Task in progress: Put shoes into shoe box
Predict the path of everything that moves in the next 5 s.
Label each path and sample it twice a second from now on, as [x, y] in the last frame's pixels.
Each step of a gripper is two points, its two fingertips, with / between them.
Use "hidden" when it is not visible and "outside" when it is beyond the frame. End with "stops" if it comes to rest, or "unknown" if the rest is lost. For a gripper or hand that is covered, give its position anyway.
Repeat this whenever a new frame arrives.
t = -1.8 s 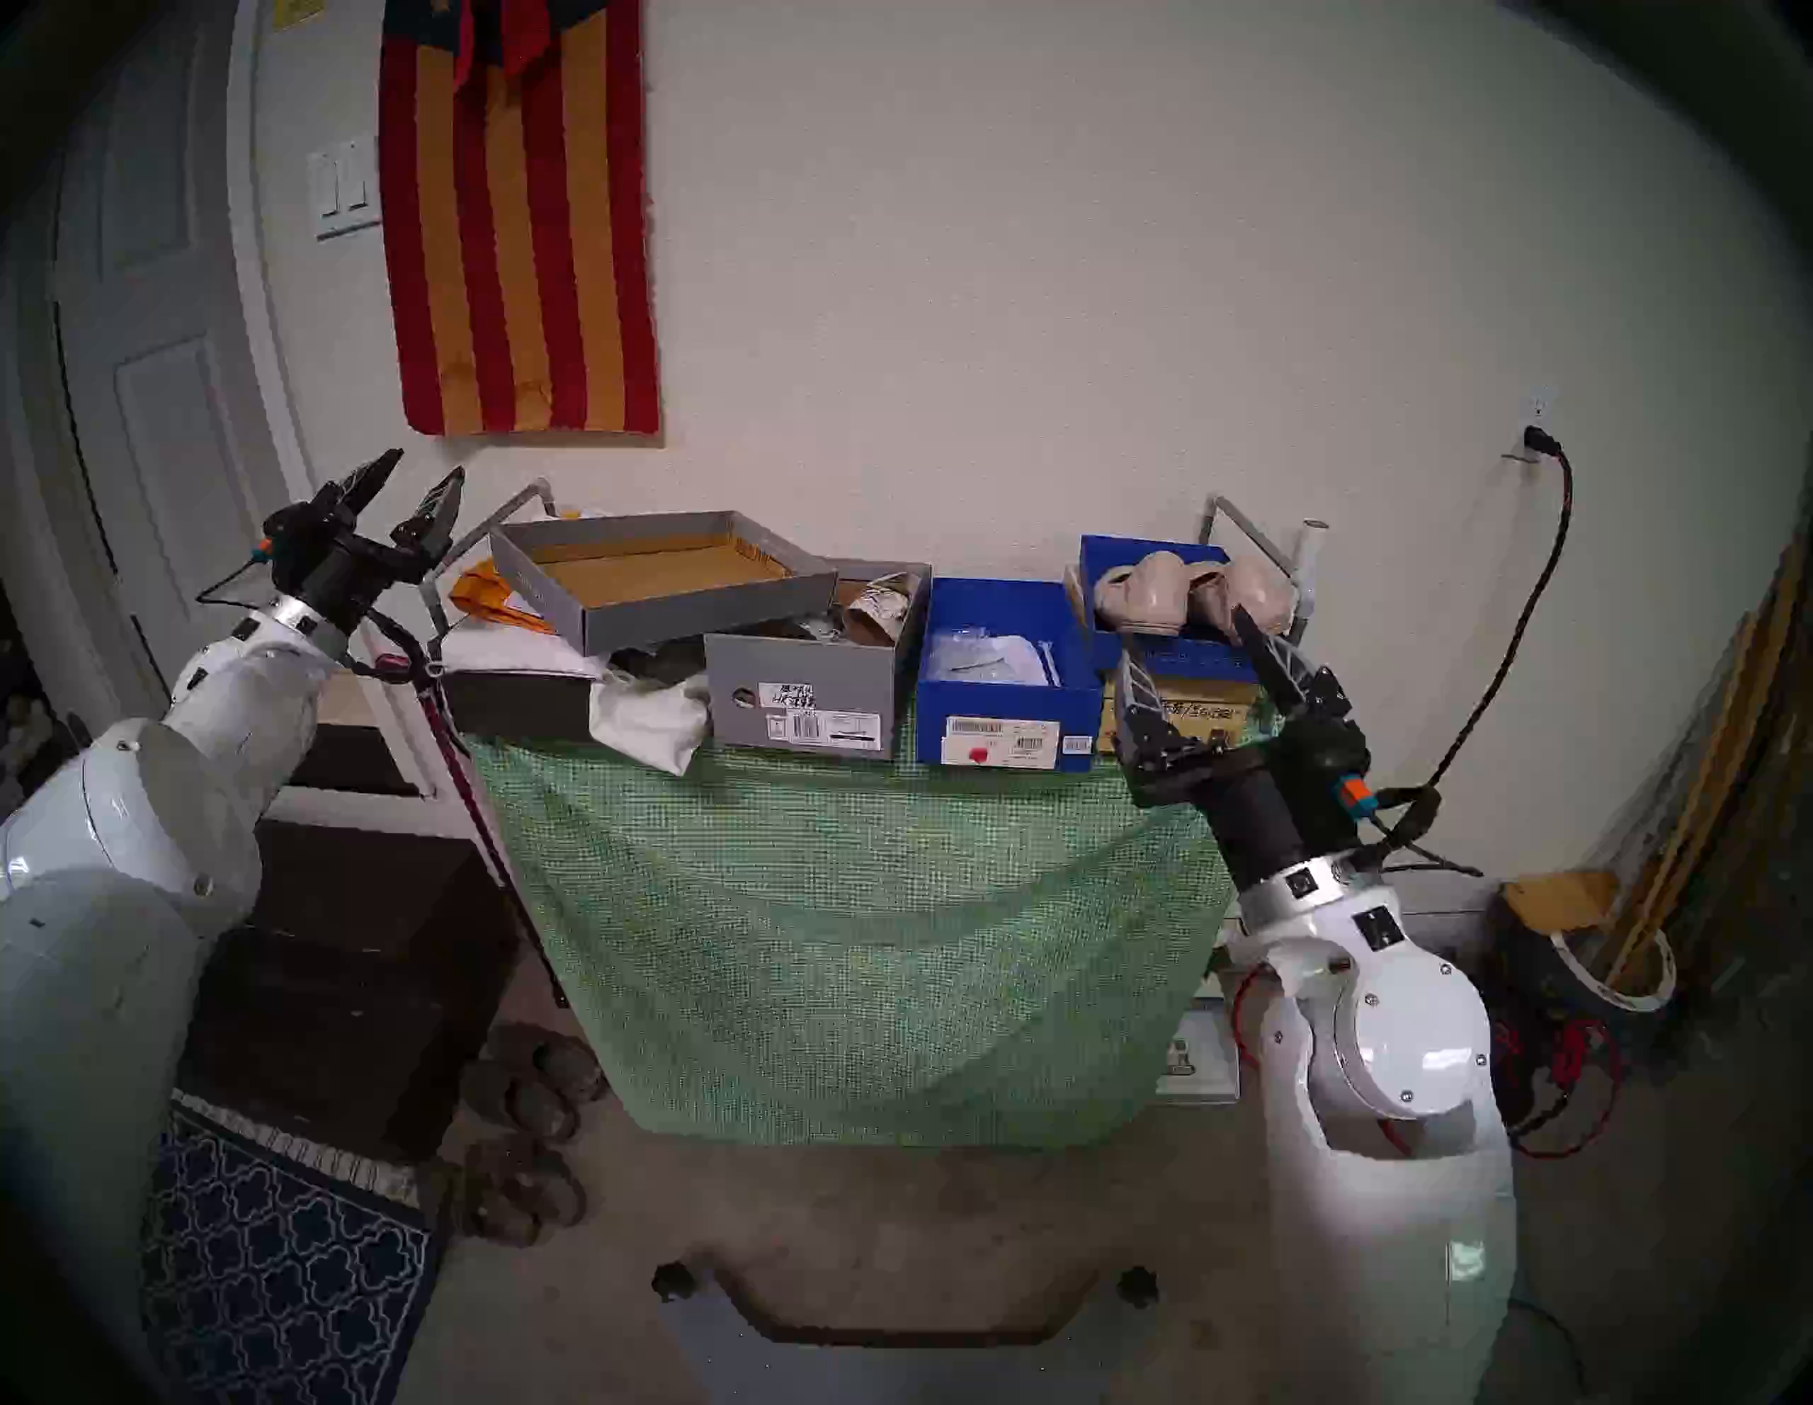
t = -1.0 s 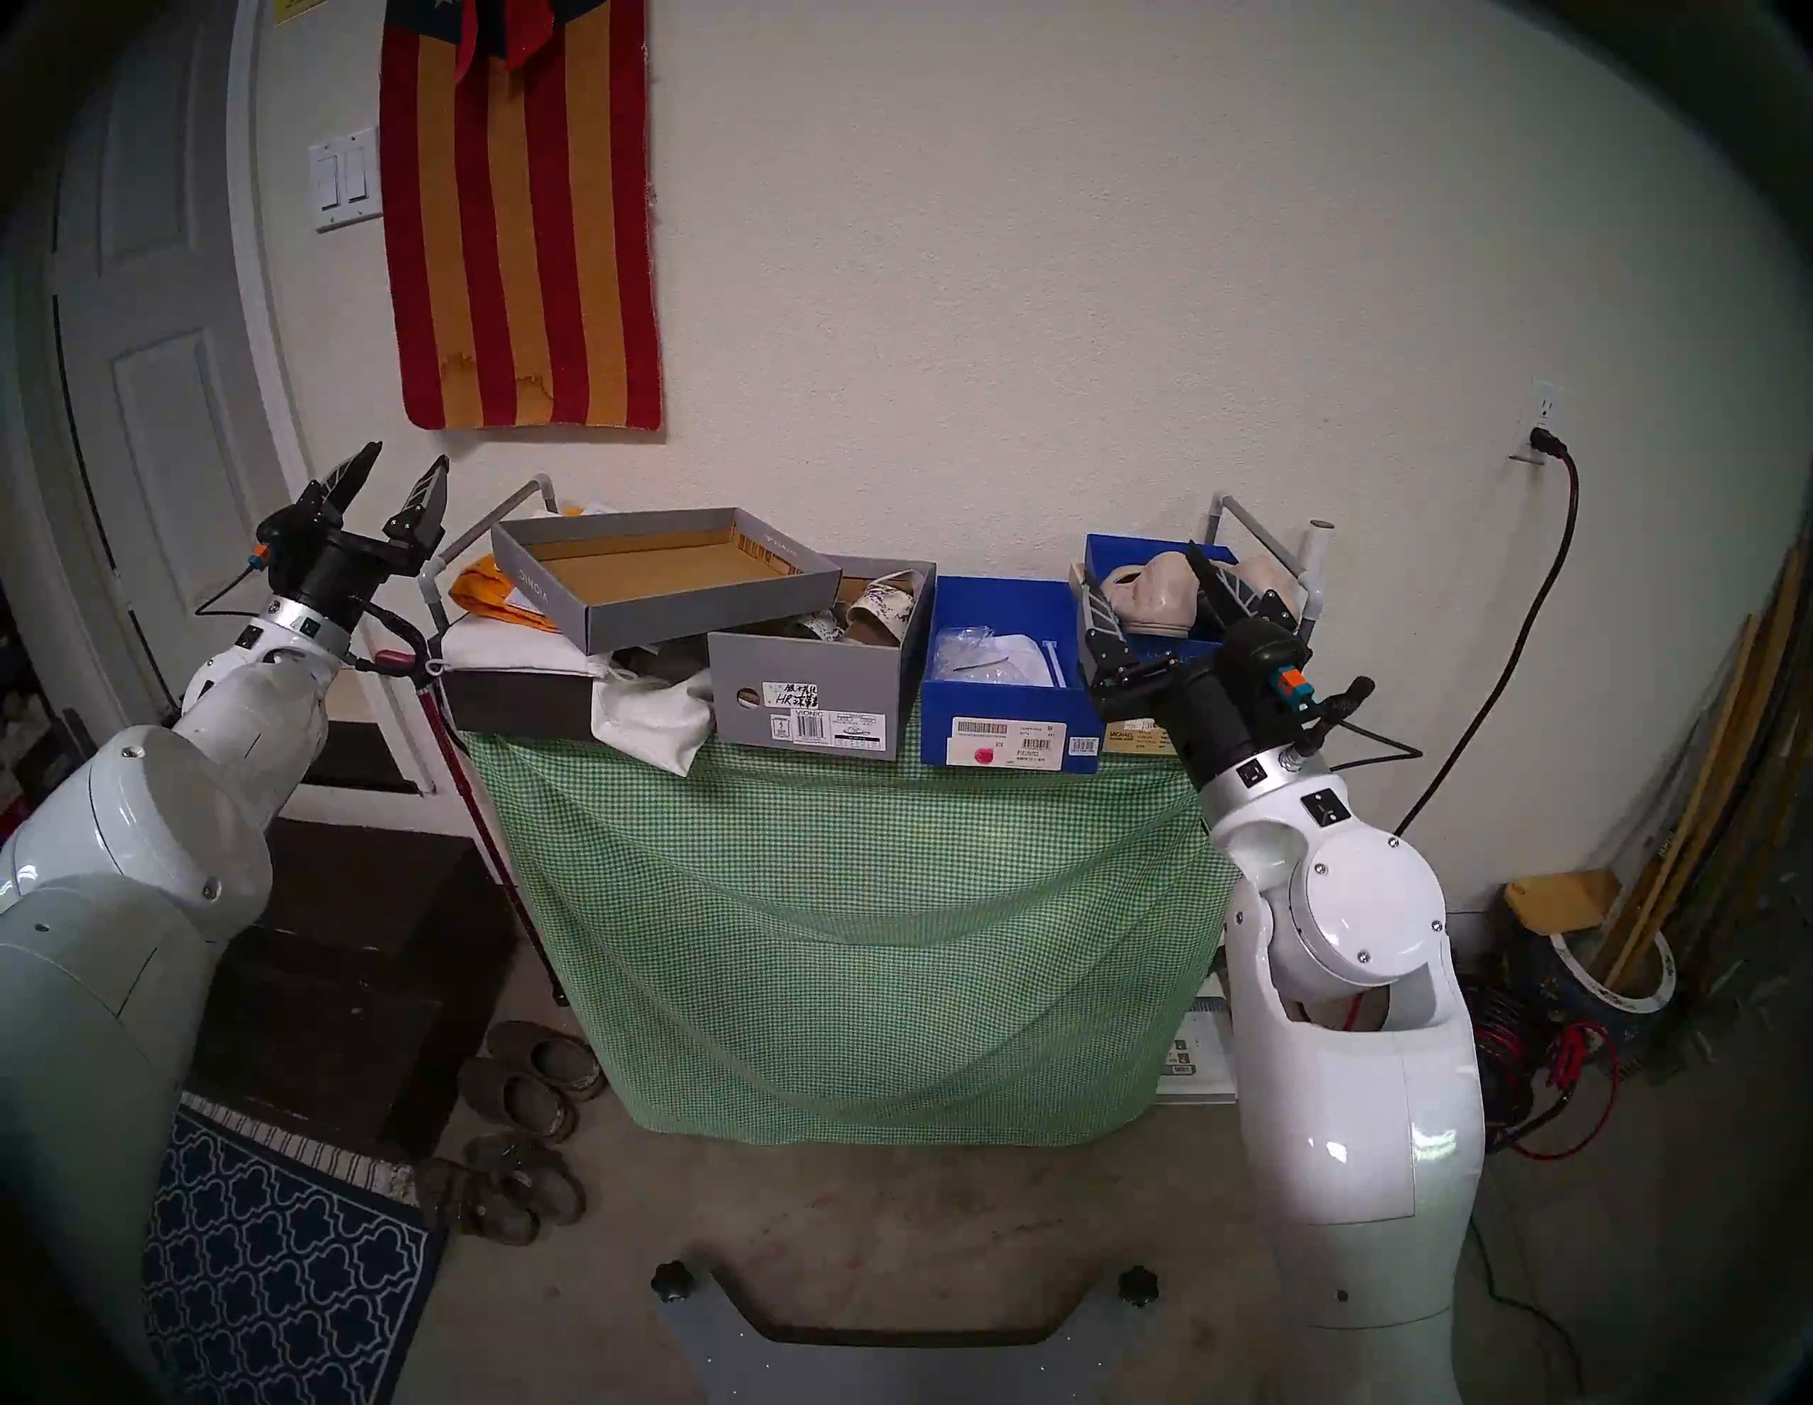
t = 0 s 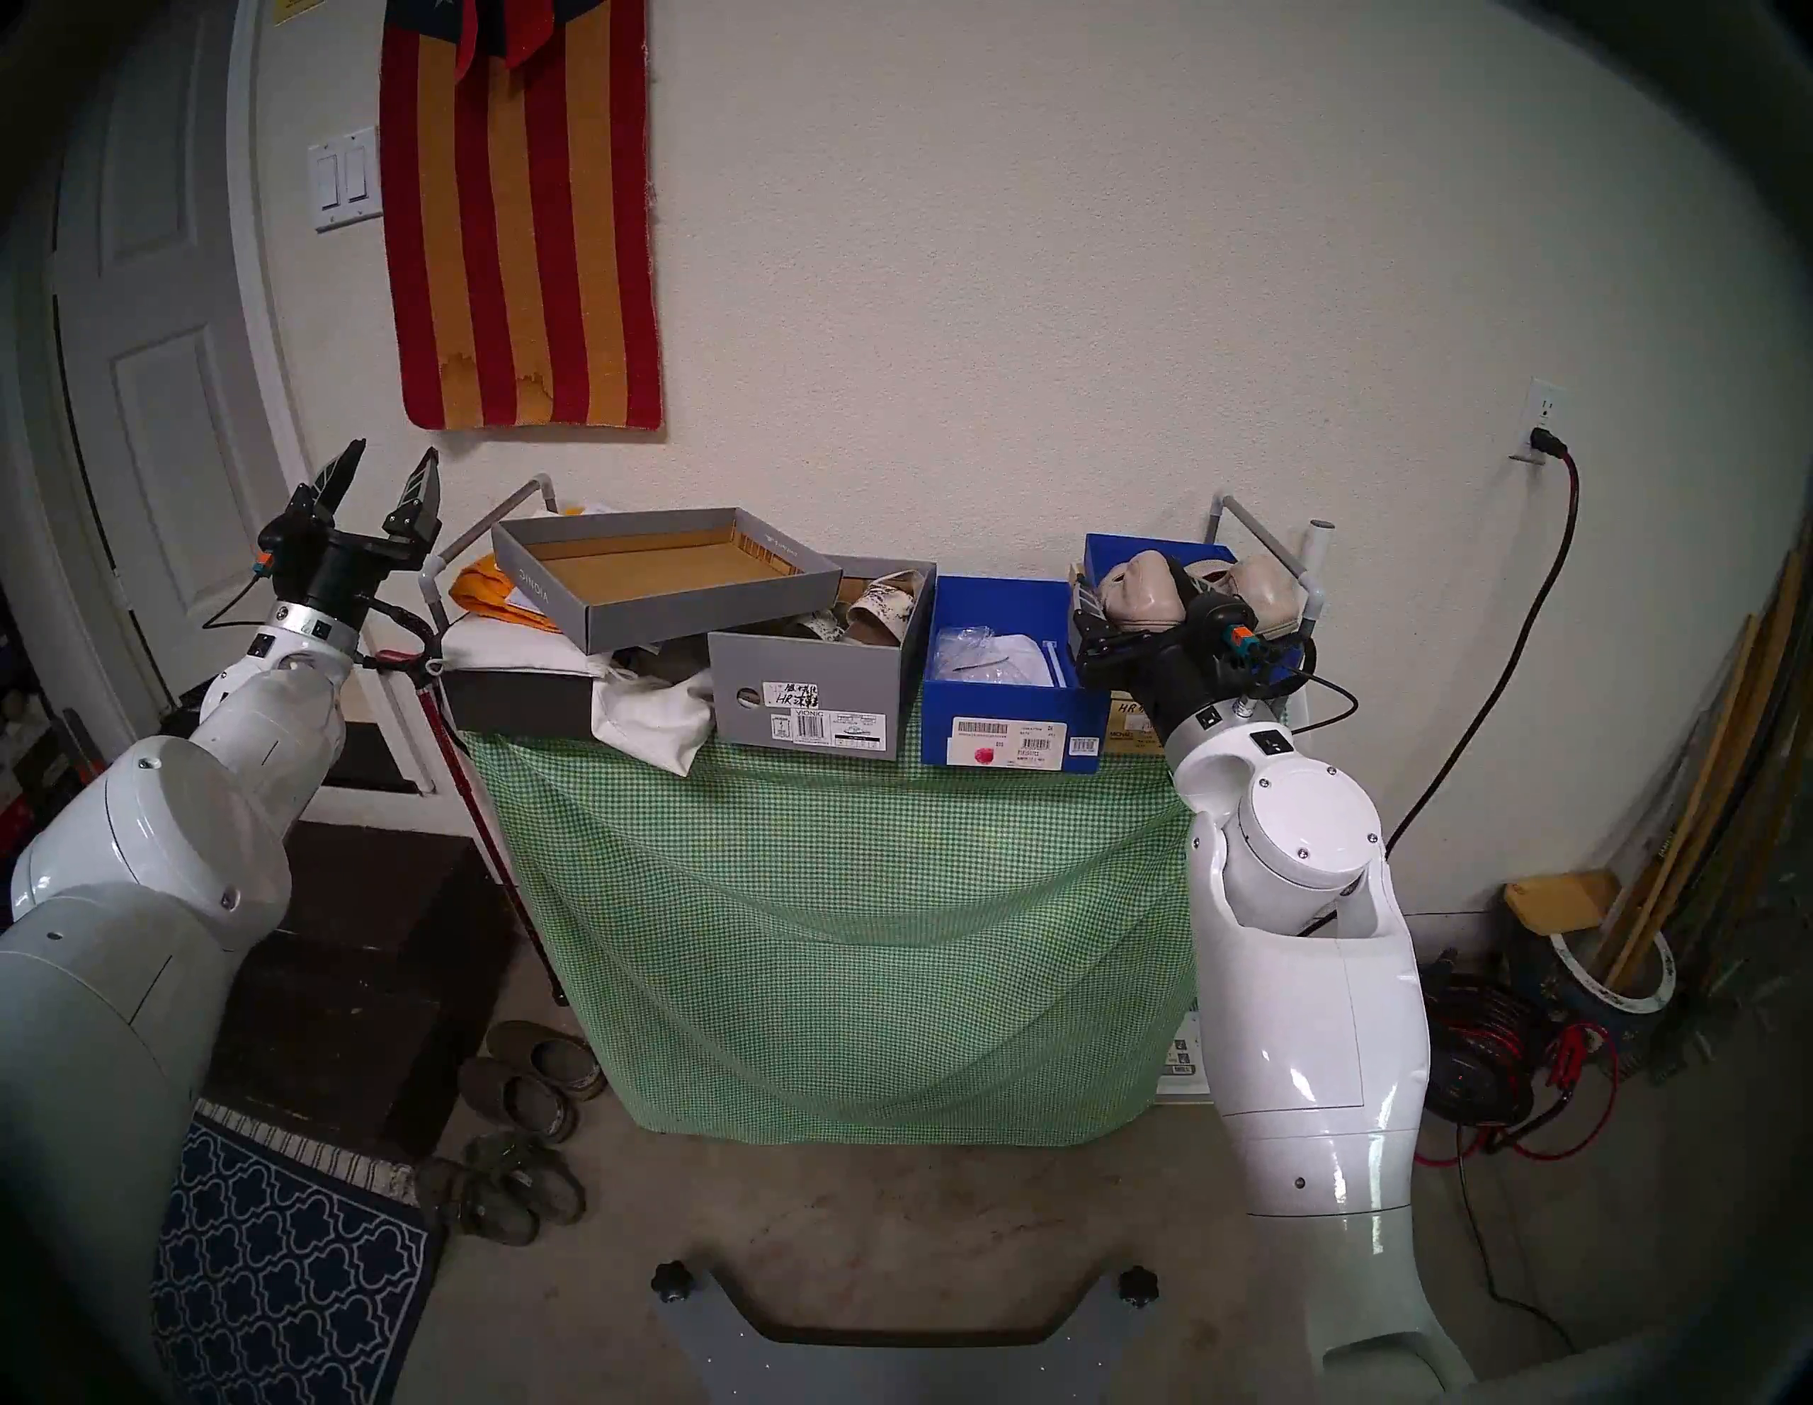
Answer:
beige shoe: [1142, 592] [1135, 590] [1126, 580] [1111, 548] [1074, 549] [992, 586] [984, 606] [977, 625] [972, 640] stops
beige shoe: [1246, 598] [1235, 598] [1223, 595] [1219, 595] [1215, 595] [1212, 595] [1210, 593] [1208, 591] [1207, 589] [1221, 586] [1232, 583]
robot's left gripper: [359, 442]/[427, 451] [352, 441]/[423, 448] [346, 439]/[418, 445] [341, 438]/[416, 443] [337, 438]/[413, 442] [335, 439]/[412, 443] [332, 436]/[411, 441] [333, 434]/[413, 440] [331, 430]/[413, 437] stops
robot's right gripper: [1175, 569]/[1086, 579] [1144, 560]/[1111, 562] [1130, 549]/[1114, 550] [1125, 508]/[1109, 509] [1082, 510]/[1067, 511] [1002, 544]/[987, 547] [975, 588]/[961, 591] [967, 625]/[956, 628] [968, 621]/[924, 636] [999, 602]/[933, 625] [1039, 525]/[963, 545]

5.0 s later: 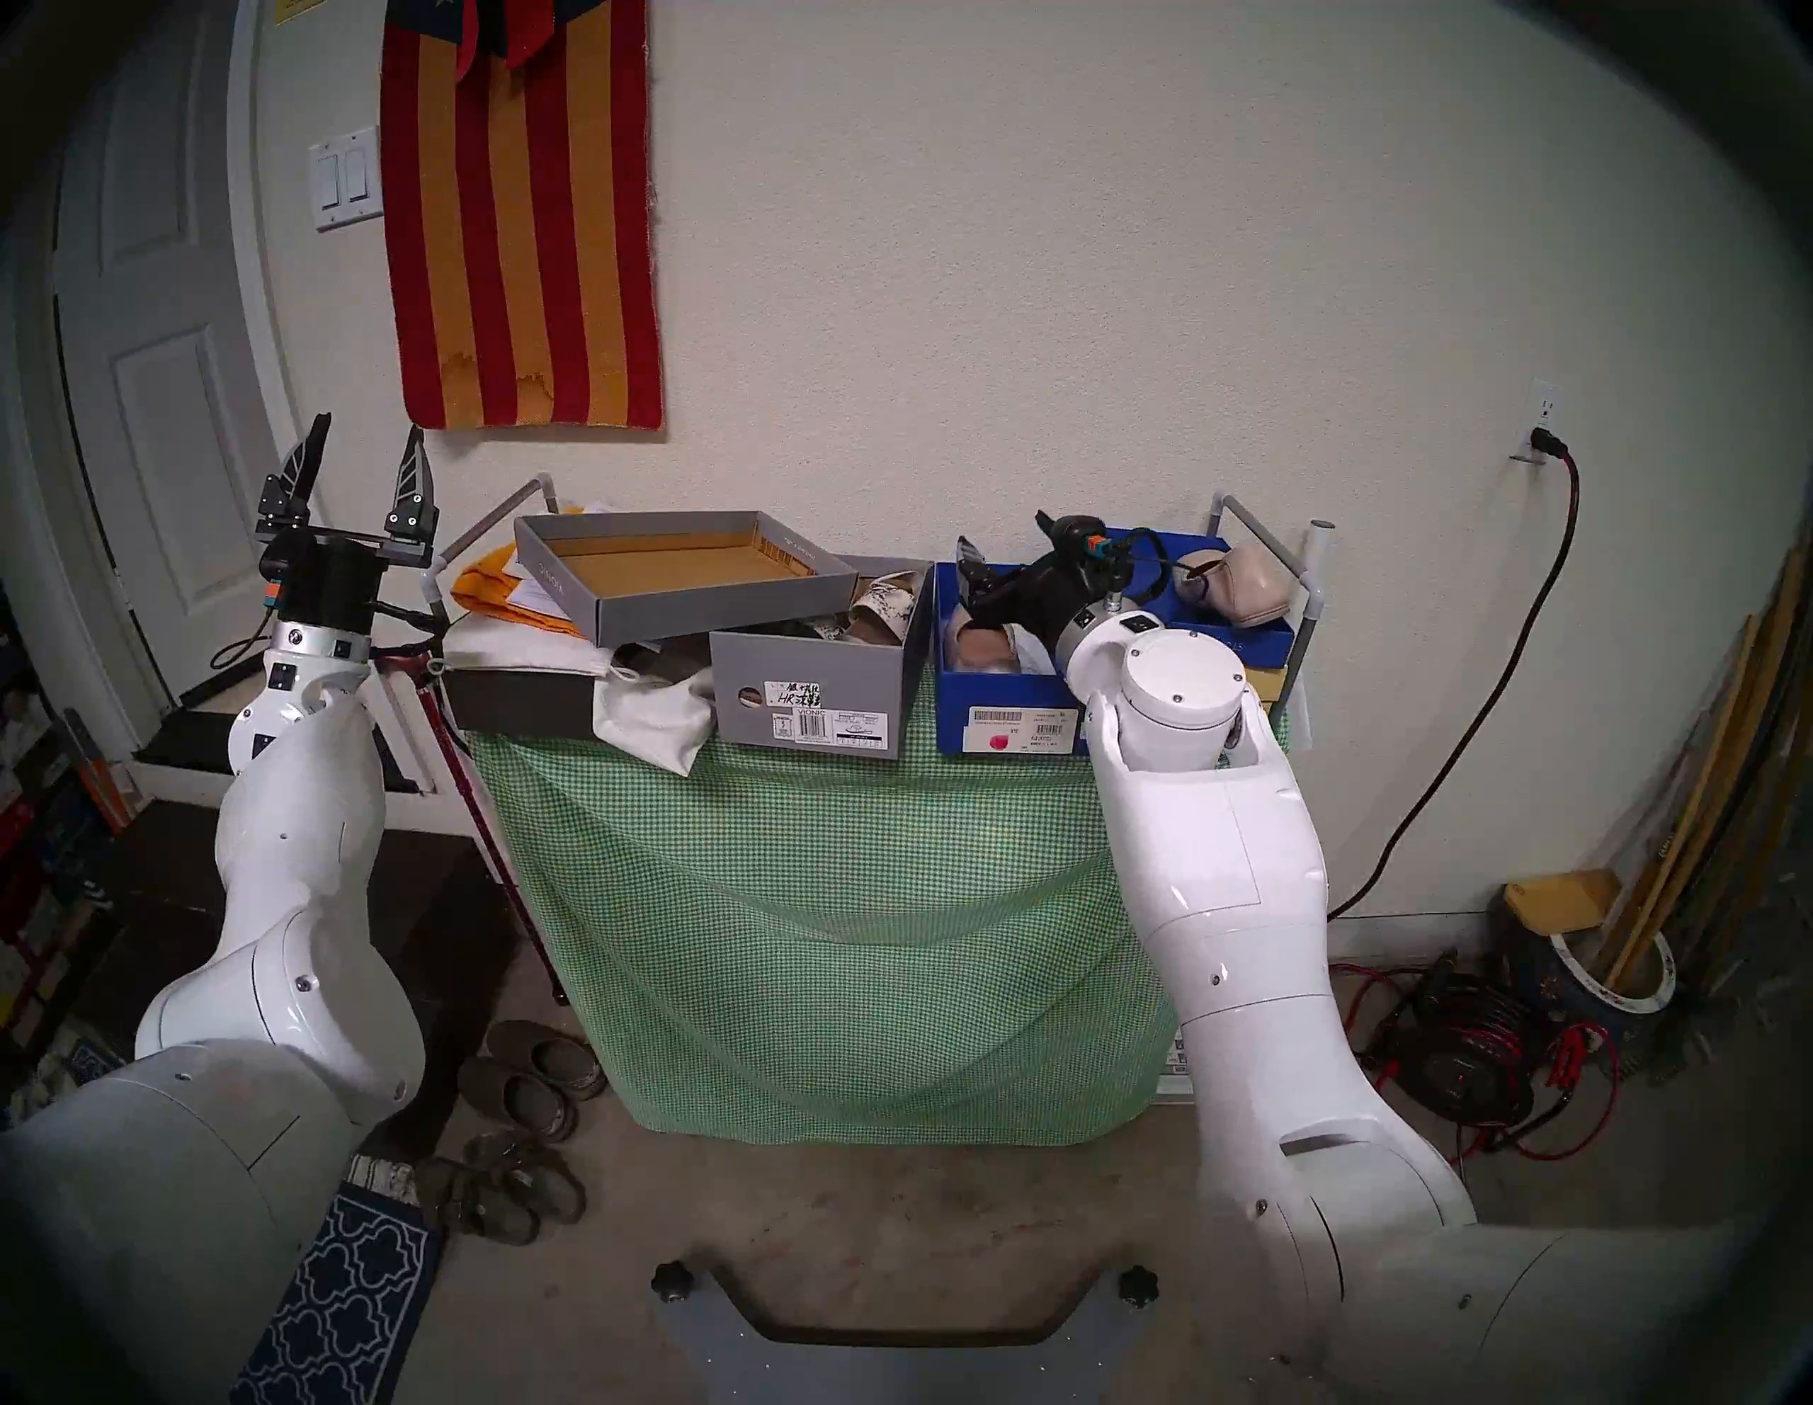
robot's left gripper: [326, 417]/[412, 429] [313, 410]/[401, 422] [298, 405]/[388, 415] [294, 409]/[385, 418] [290, 417]/[383, 424] [290, 436]/[385, 439] [287, 458]/[384, 455] [292, 493]/[390, 483] stops
robot's right gripper: [1039, 525]/[963, 545] [1103, 471]/[1021, 484] [1173, 417]/[1083, 427] [1182, 414]/[1089, 424] [1158, 491]/[1066, 511] [1223, 491]/[1121, 515] [1347, 525]/[1233, 543] [1253, 644]/[1161, 674] [1292, 588]/[1195, 619] [1283, 593]/[1191, 624] [1255, 572]/[1178, 599]

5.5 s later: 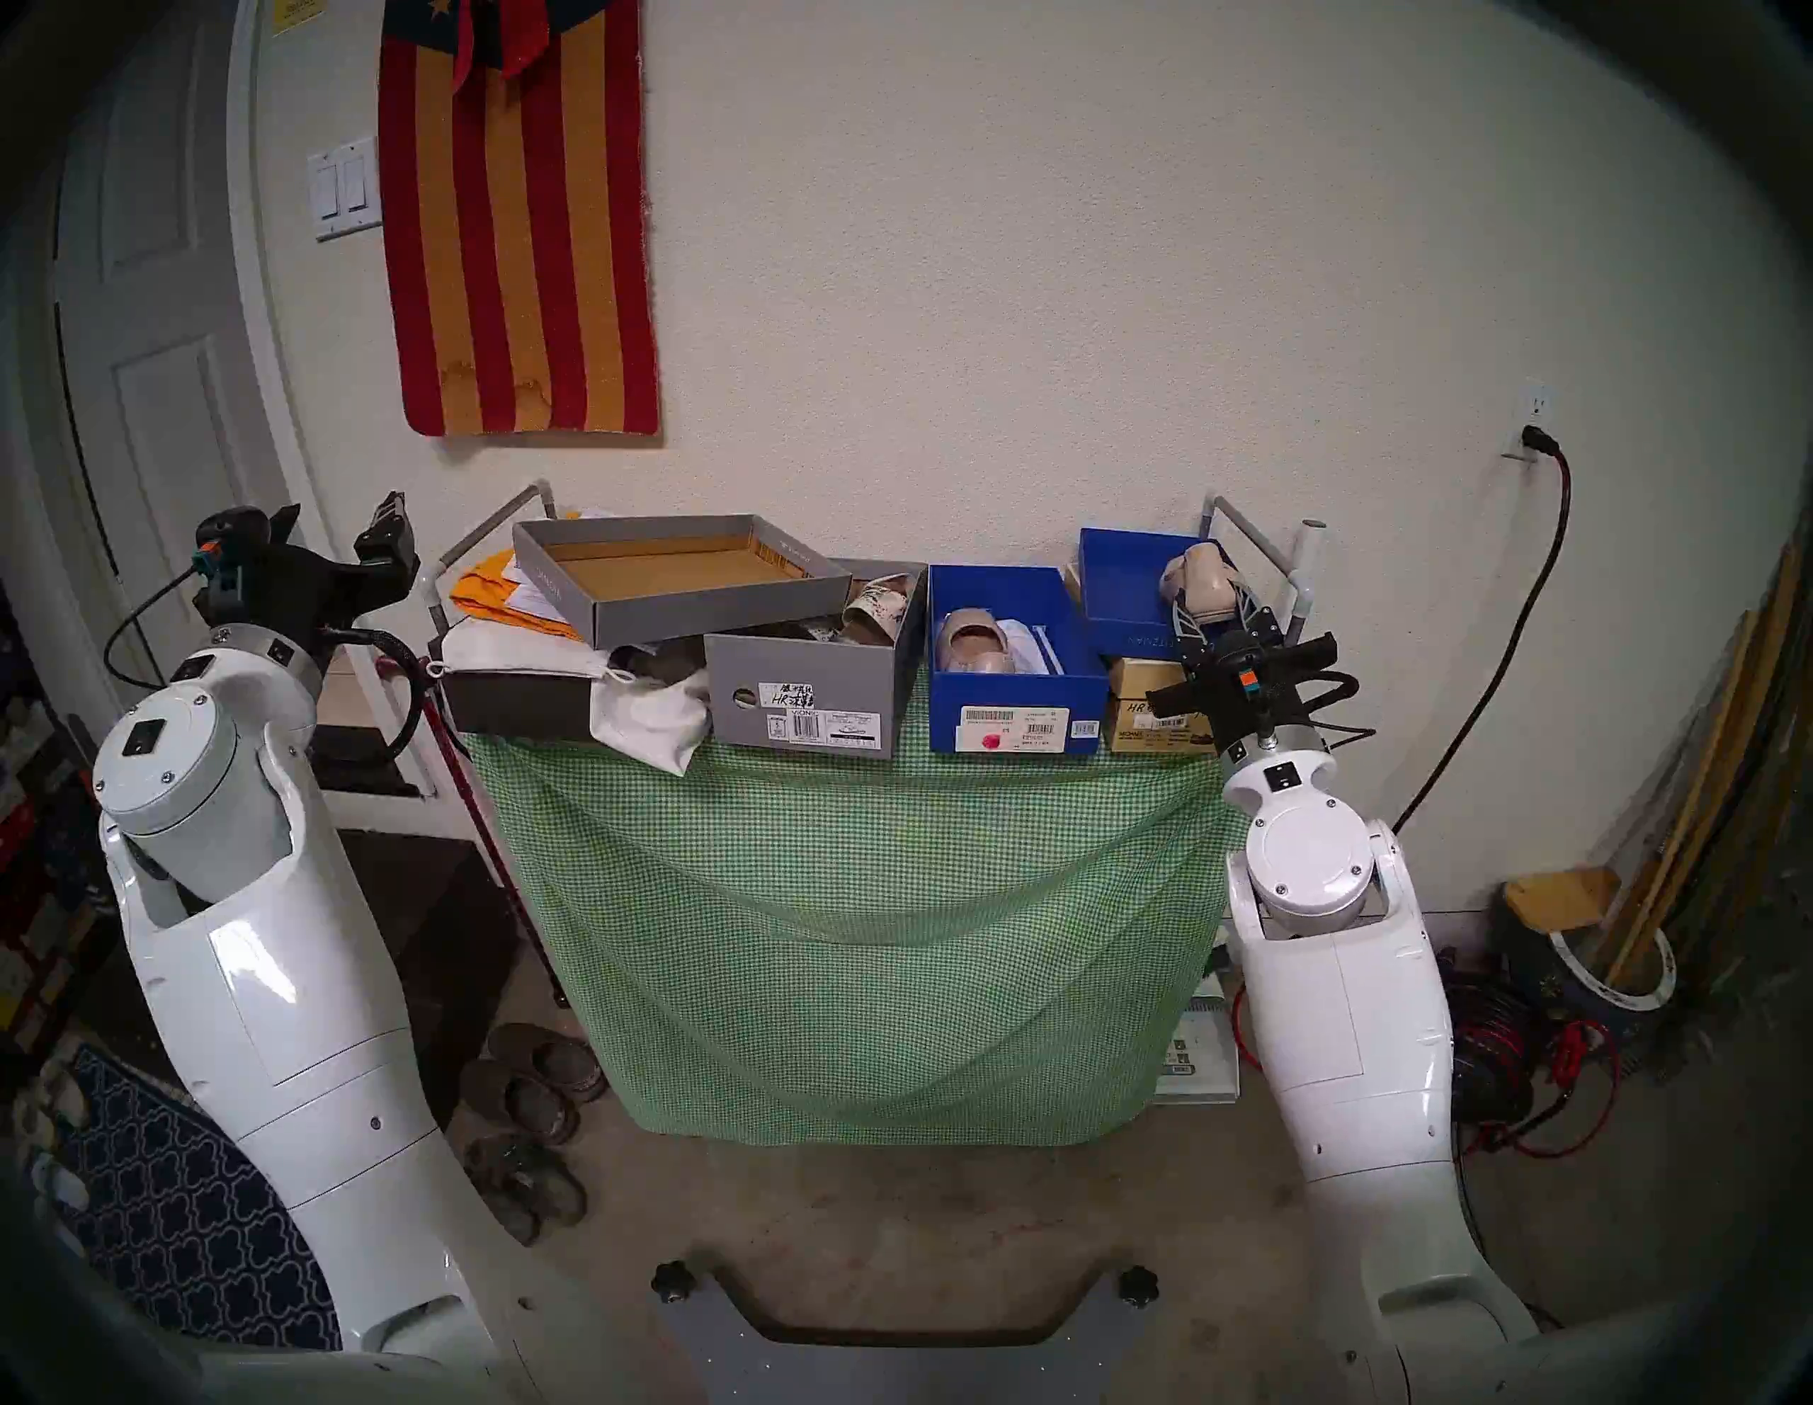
beige shoe: [1204, 586] [1177, 575] [1137, 572] [1090, 562] [1035, 578] [1013, 599] [1006, 616] [1023, 626] [1041, 635] stops
robot's right gripper: [1227, 579]/[1192, 592] [1224, 557]/[1188, 569] [1146, 558]/[1111, 575] [1083, 567]/[1051, 585] [1033, 566]/[1005, 586] [992, 583]/[968, 603] [1003, 601]/[978, 617] [1056, 604]/[1027, 614] [1096, 579]/[1008, 604] [1137, 555]/[1038, 580] [1245, 562]/[1140, 588]

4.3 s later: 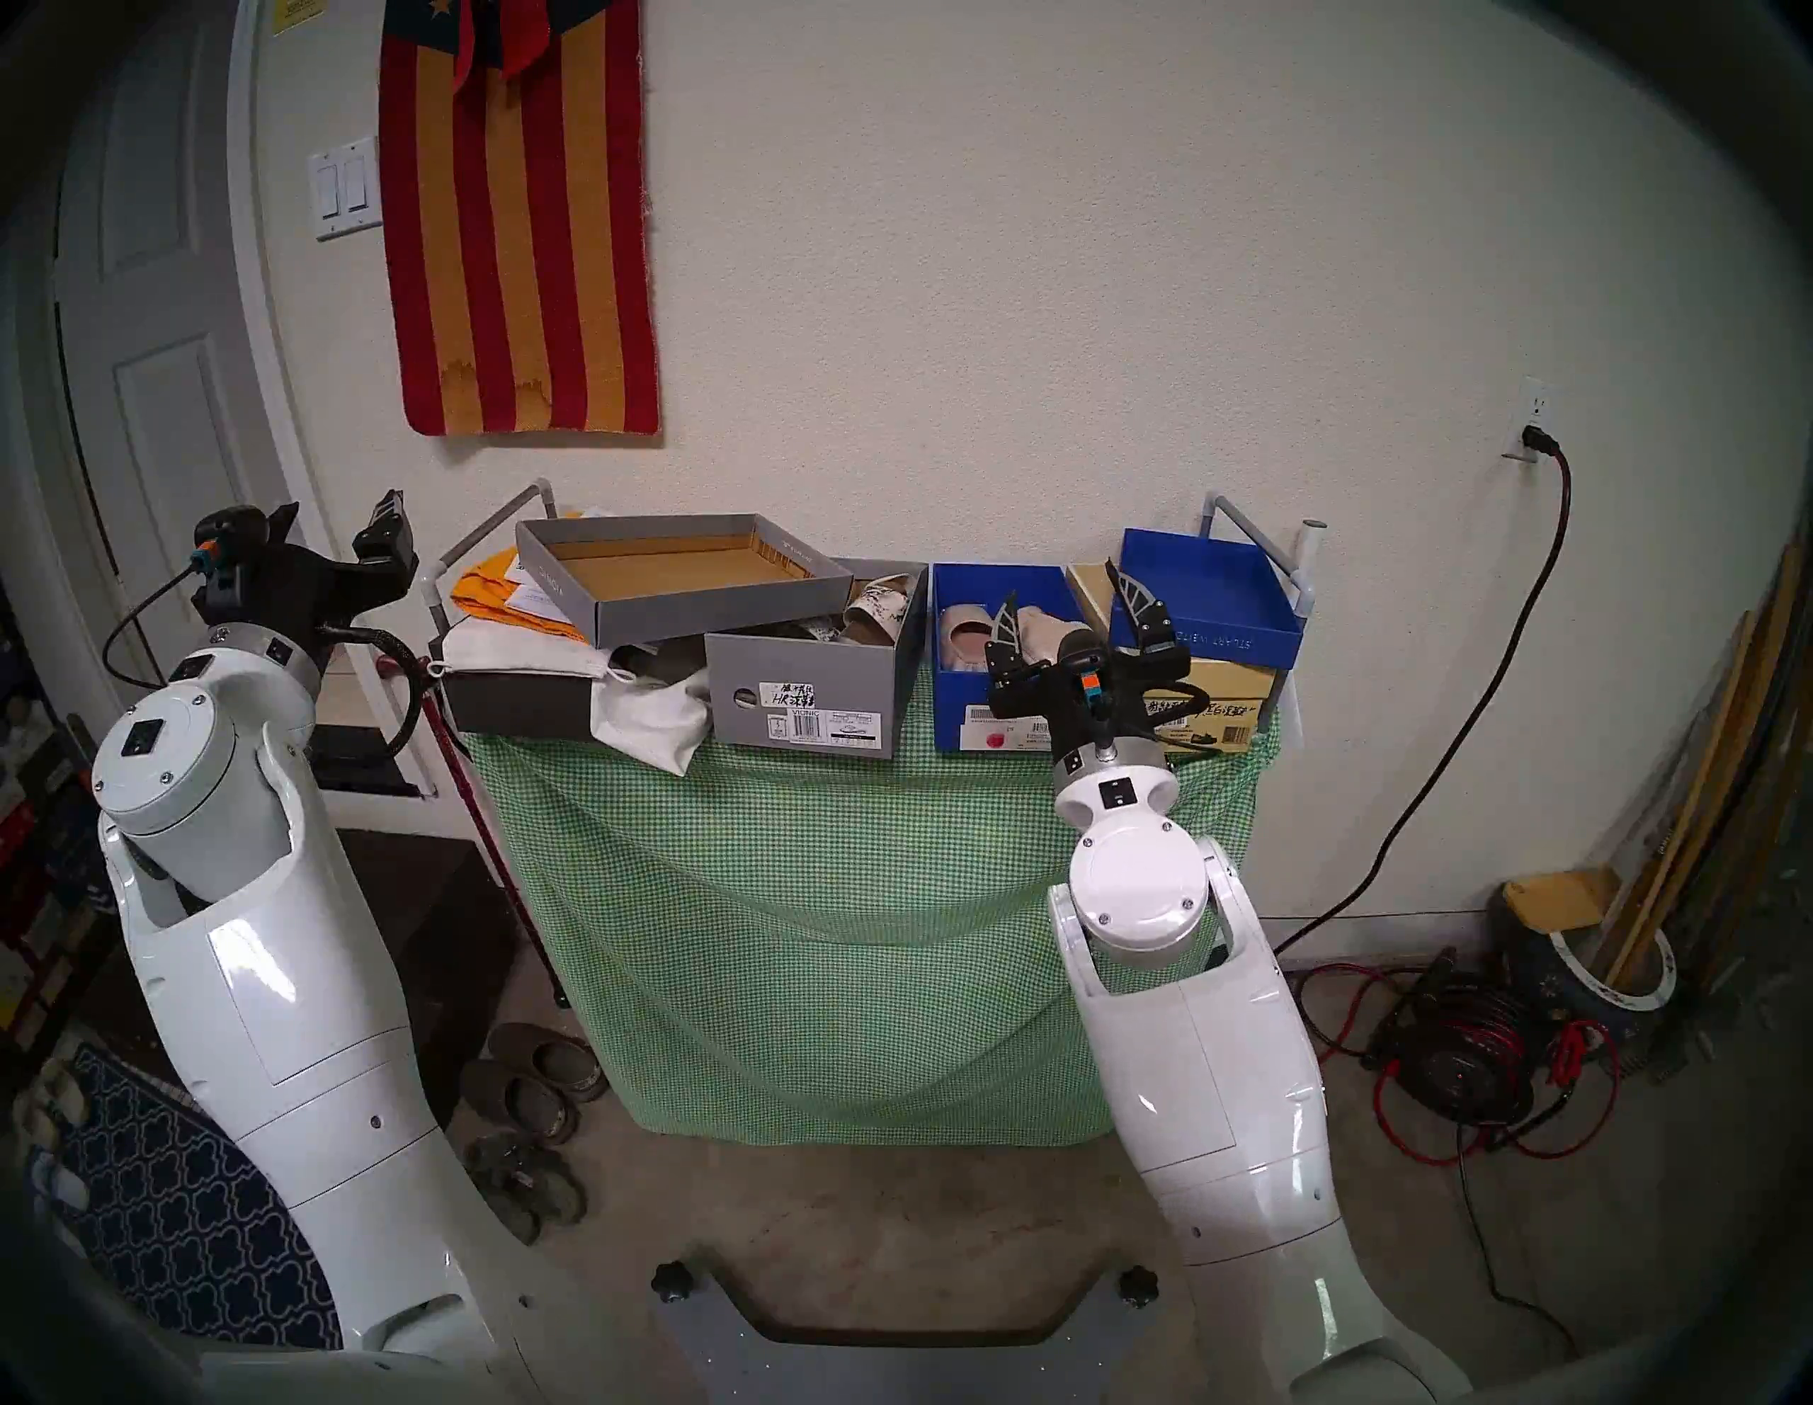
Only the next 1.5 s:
robot's right gripper: [1111, 568]/[1017, 593] [1200, 552]/[1095, 576] [1268, 600]/[1168, 630] [1259, 622]/[1164, 655]

